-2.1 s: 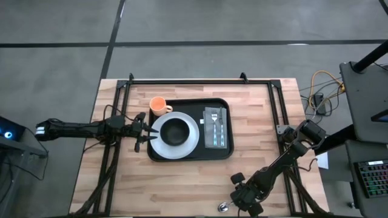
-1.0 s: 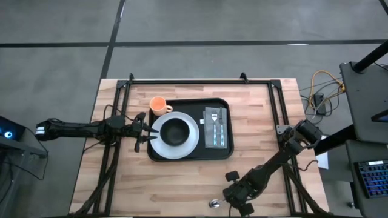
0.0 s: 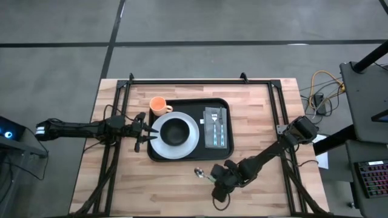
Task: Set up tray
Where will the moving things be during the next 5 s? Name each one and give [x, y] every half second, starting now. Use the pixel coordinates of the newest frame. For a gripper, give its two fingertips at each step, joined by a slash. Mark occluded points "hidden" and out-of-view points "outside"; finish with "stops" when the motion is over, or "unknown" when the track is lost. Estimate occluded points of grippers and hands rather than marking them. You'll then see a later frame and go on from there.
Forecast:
spoon with green handle: [210, 179] [210, 167] [209, 153] [208, 136] [208, 128] stops
robot's right gripper: [215, 183]/[216, 181] [212, 173]/[213, 172] [210, 157]/[211, 157] [209, 141]/[211, 141] [207, 134]/[209, 134] stops

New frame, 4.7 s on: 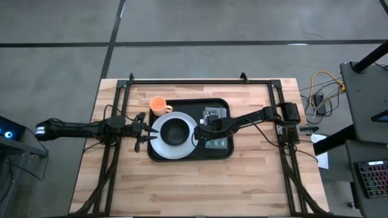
robot's right gripper: [206, 132]/[209, 132] [207, 132]/[210, 132] [208, 132]/[210, 132] [203, 131]/[206, 130] [201, 131]/[203, 130] [196, 135]/[197, 132] [188, 142]/[188, 139] [193, 139]/[193, 136] [206, 130]/[206, 127] [223, 126]/[223, 124] [234, 124]/[234, 121]

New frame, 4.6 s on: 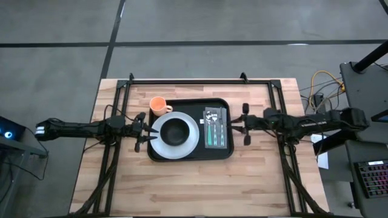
robot's right gripper: [226, 125]/[226, 123] [235, 124]/[235, 121] [242, 122]/[242, 119] [246, 119]/[246, 117] stops

